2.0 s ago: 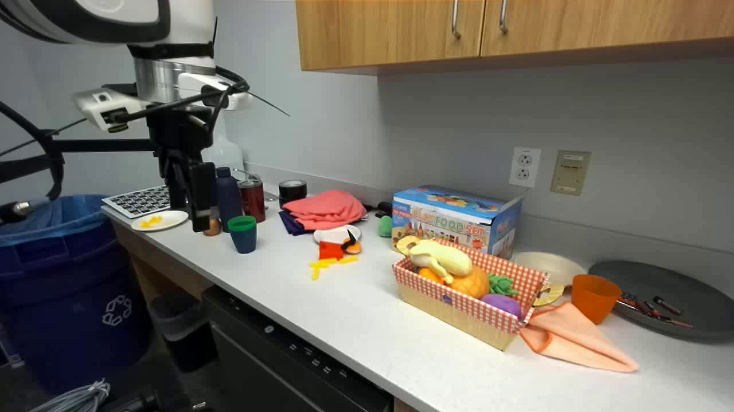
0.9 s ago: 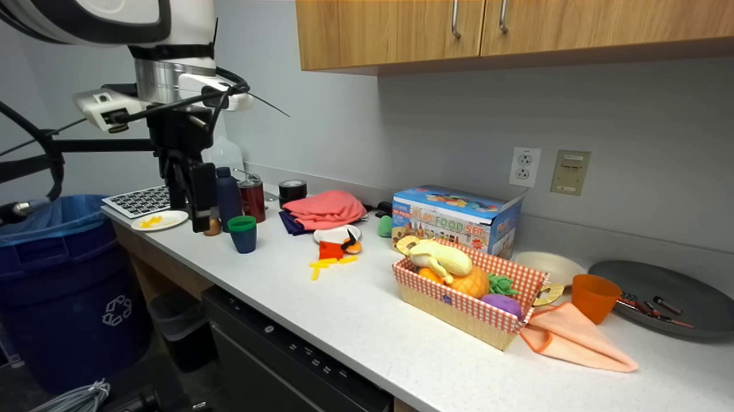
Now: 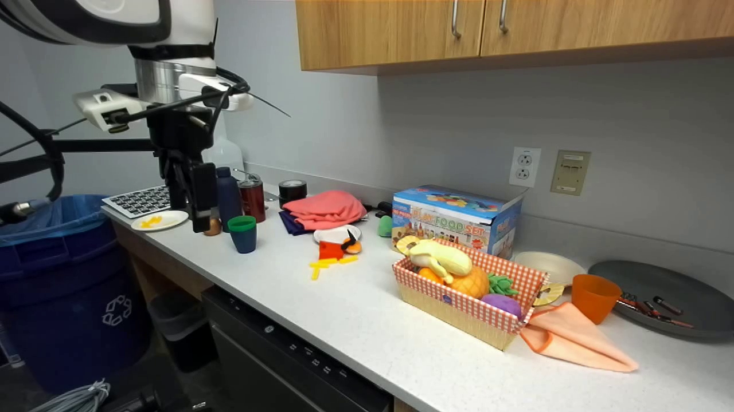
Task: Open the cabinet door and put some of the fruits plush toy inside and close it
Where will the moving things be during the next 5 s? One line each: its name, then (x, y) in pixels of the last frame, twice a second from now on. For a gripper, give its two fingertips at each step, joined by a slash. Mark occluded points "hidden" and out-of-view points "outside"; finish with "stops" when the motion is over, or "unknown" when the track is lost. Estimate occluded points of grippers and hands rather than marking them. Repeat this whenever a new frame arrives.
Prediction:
gripper: (202, 230)/(181, 210) (216, 156)/(198, 153) (219, 126)/(204, 129) (227, 117)/(213, 119) (233, 83)/(223, 85) (234, 87)/(224, 89) (291, 24)/(277, 34) outside outside outside outside

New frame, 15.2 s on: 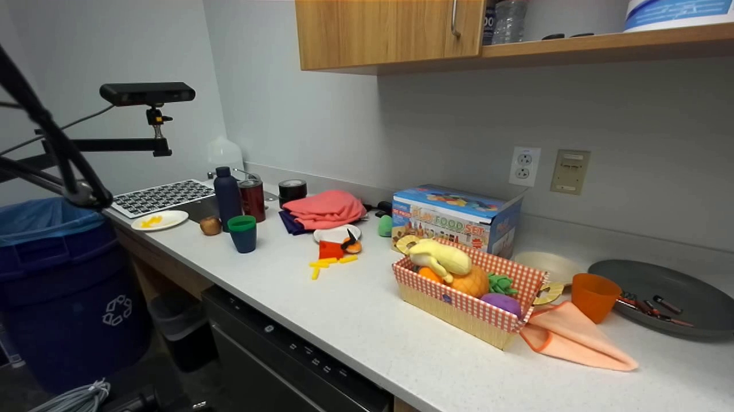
gripper: outside outside outside outside (491, 97)/(426, 102) (460, 192)/(416, 174) (459, 216)/(421, 195) (442, 226)/(411, 200) (448, 256)/(430, 223) (457, 275)/(445, 240) (461, 268)/(455, 247)

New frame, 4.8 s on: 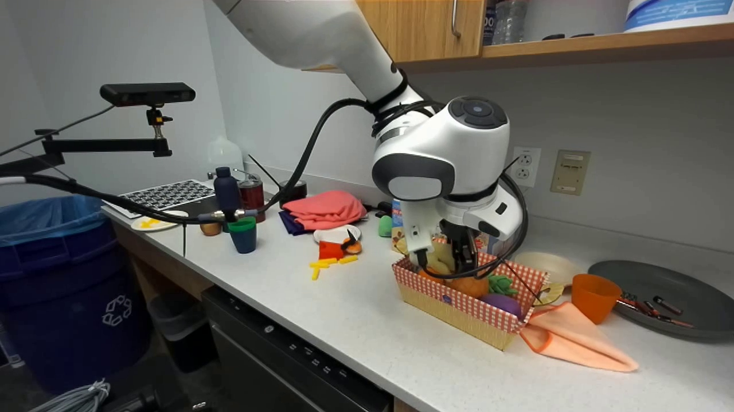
yellow plush banana: (442, 259) (453, 235) (477, 183) (497, 146) (493, 139) (534, 111) (560, 21) hidden hidden (570, 10) (575, 11)
gripper: (458, 275)/(450, 246) (470, 245)/(467, 236) (498, 177)/(496, 173) (530, 129)/(527, 124) (515, 125)/(512, 121) (554, 105)/(549, 102) outside outside outside outside outside

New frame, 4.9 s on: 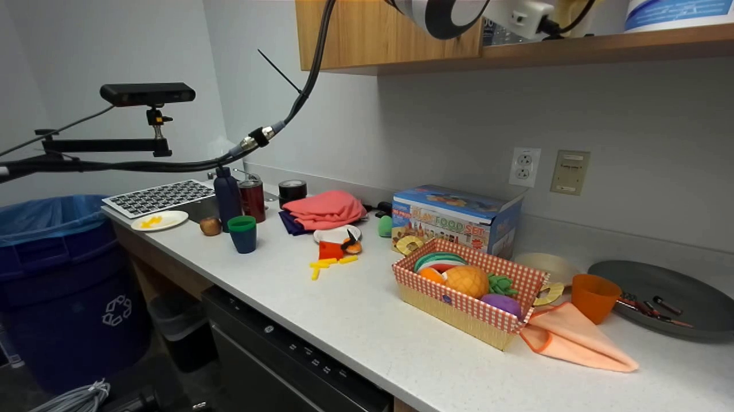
yellow plush banana: (572, 11) (596, 8) (602, 8) (608, 9) (585, 75) (436, 285) hidden hidden hidden hidden hidden
gripper: outside outside outside outside outside outside outside outside outside (580, 9)/(512, 11) (500, 144)/(457, 128)

